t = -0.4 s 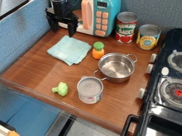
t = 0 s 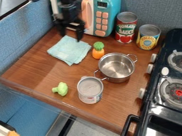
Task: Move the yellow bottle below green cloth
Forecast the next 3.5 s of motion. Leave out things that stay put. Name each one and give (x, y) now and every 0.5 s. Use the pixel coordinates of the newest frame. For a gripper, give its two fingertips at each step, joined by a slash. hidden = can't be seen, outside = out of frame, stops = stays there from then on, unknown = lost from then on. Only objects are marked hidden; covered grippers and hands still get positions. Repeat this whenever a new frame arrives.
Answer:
yellow toy pineapple with green top: (98, 51) (98, 51) (98, 51) (98, 50) (96, 45) (70, 47) (55, 58) (41, 70)
black robot gripper: (63, 37)/(79, 41) (75, 40)/(90, 45) (87, 43)/(102, 49) (93, 46)/(103, 50) (90, 41)/(101, 44) (63, 43)/(75, 47) (49, 55)/(61, 58) (34, 66)/(46, 69)

